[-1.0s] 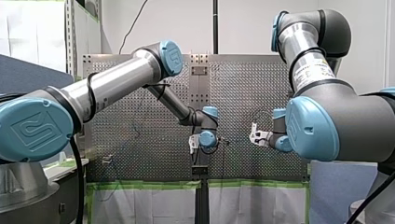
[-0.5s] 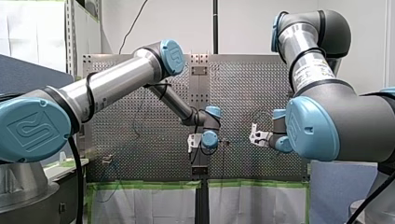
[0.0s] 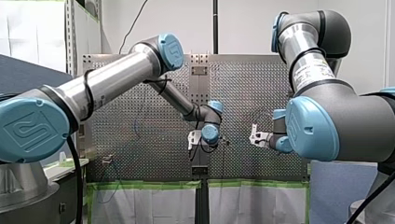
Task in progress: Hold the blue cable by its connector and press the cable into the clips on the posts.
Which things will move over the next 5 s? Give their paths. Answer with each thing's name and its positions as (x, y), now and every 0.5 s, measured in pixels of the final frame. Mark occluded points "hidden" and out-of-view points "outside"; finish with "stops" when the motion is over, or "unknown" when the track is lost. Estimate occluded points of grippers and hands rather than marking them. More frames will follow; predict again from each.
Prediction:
thin blue cable: (170, 110) (171, 109) (172, 108) (172, 108) (172, 108) (173, 107) (173, 105) (173, 103) stops
robot's left gripper: (215, 142) (221, 139) (223, 143) (224, 141) (224, 141) (226, 143) (229, 139) (226, 130) (217, 126) (210, 120) (199, 112)
robot's right gripper: (260, 138) (261, 138) (262, 139) (262, 139) (262, 139) (262, 139) (262, 139) (263, 139) (263, 140) (269, 135) (268, 120)

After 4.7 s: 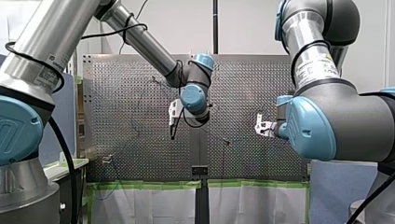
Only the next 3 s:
robot's left gripper: (205, 116) (193, 111) (183, 108) stops
robot's right gripper: (269, 130) (268, 112) (268, 99) stops

